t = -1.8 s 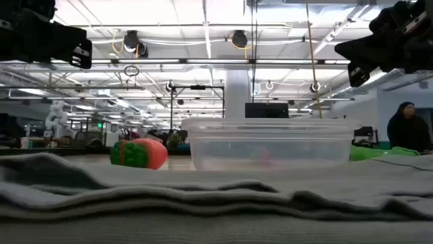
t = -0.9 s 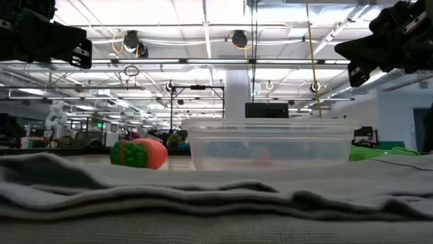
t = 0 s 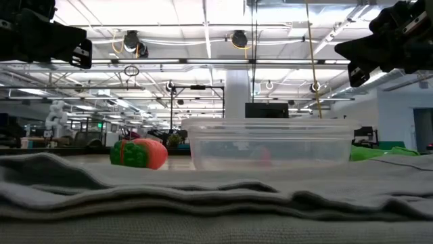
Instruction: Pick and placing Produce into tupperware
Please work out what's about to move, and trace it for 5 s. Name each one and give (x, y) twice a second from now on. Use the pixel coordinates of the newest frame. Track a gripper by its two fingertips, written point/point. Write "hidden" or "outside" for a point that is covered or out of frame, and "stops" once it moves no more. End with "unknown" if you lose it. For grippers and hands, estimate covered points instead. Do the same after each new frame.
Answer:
robot's left gripper: (83, 34)/(83, 34) (83, 34)/(83, 34) (83, 34)/(83, 34) (83, 34)/(83, 34) (83, 34)/(83, 34) (84, 33)/(83, 32) (106, 38)/(106, 38) (107, 24)/(107, 23) stops
robot's right gripper: (335, 49)/(335, 49) (335, 49)/(335, 49) (335, 49)/(335, 49) (335, 49)/(335, 49) (335, 49)/(335, 49) (335, 49)/(335, 49) (335, 49)/(335, 49) (334, 49)/(334, 49) (320, 41)/(320, 41) (319, 14)/(319, 14) (319, 27)/(319, 27)

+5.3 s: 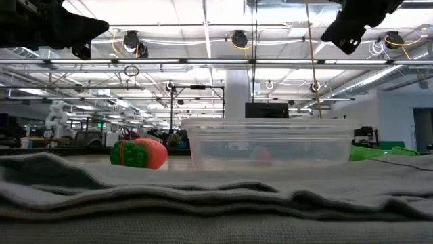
robot's left gripper: (108, 26)/(107, 26) (107, 34)/(107, 33) (109, 38)/(109, 38) (109, 42)/(109, 42) (109, 43)/(109, 43) (108, 47)/(108, 47) stops
robot's right gripper: (323, 41)/(323, 41) (333, 52)/(333, 52) (350, 63)/(350, 63) (356, 73)/(356, 73) (356, 72)/(357, 75) (359, 69)/(361, 82) (370, 102)/(376, 114) (376, 129)/(389, 141) (358, 136)/(376, 149) (356, 150)/(375, 161) (360, 164)/(376, 171)

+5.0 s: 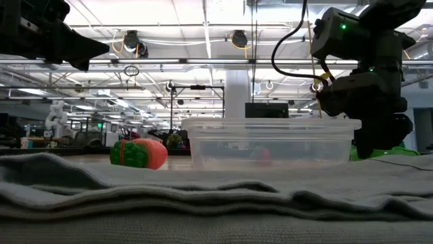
green toy pea pod: (386, 157) (388, 157) (391, 151) (396, 142) (330, 100) (286, 98) (253, 84) (232, 98) (239, 136) (241, 144) (245, 153)
robot's right gripper: (360, 164)/(376, 171) (368, 167)/(377, 171) (367, 149)/(371, 154) (359, 134)/(362, 141) (304, 90)/(305, 97) (265, 96)/(265, 102) (239, 74)/(240, 82) (219, 90)/(217, 96) (227, 132)/(223, 133) (228, 146)/(223, 146) (227, 152)/(222, 152)

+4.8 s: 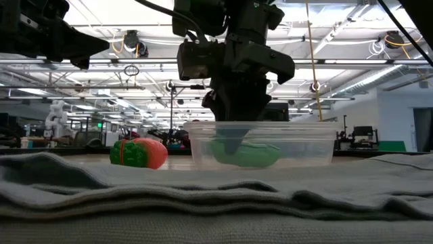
robot's left gripper: (108, 46)/(108, 46) (108, 46)/(108, 46) (108, 46)/(108, 46) (108, 46)/(108, 46) (108, 46)/(108, 46) (109, 47)/(109, 47) (110, 47)/(109, 47) (113, 51)/(112, 51) (112, 52)/(112, 52) (110, 55)/(110, 55) (115, 63)/(114, 63)
robot's right gripper: (230, 152)/(225, 153) (228, 152)/(223, 153) (226, 131)/(220, 134) (213, 45)/(212, 51) outside (270, 10)/(270, 10) (291, 28)/(291, 28) (301, 27)/(301, 27) (309, 31)/(309, 31) (312, 34)/(312, 34) (312, 36)/(312, 36)

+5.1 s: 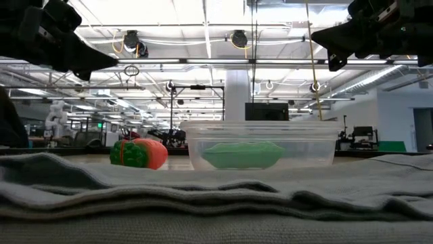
robot's left gripper: (117, 62)/(117, 62) (141, 47)/(141, 47) (145, 76)/(145, 75) (148, 69)/(147, 69) (164, 77)/(163, 77) (157, 87)/(154, 89) (173, 76)/(132, 98) (171, 86)/(120, 119) (167, 117)/(115, 151) (179, 119)/(129, 155) (178, 117)/(126, 156)

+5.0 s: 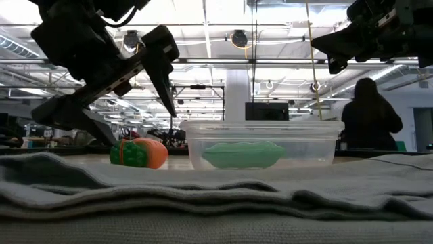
orange toy carrot: (139, 154) (139, 154) (139, 154) (145, 152) (151, 151) (159, 123) (170, 62) (168, 44) (177, 36) (184, 38) (195, 33)
robot's left gripper: (178, 117)/(126, 156) (175, 131)/(125, 167) (177, 152)/(128, 185) (166, 162)/(132, 183) (172, 157)/(148, 173) (179, 130)/(158, 147) (185, 63)/(168, 77) (179, 49)/(164, 56) (188, 40)/(178, 39) (191, 48)/(184, 44) (198, 41)/(196, 35)

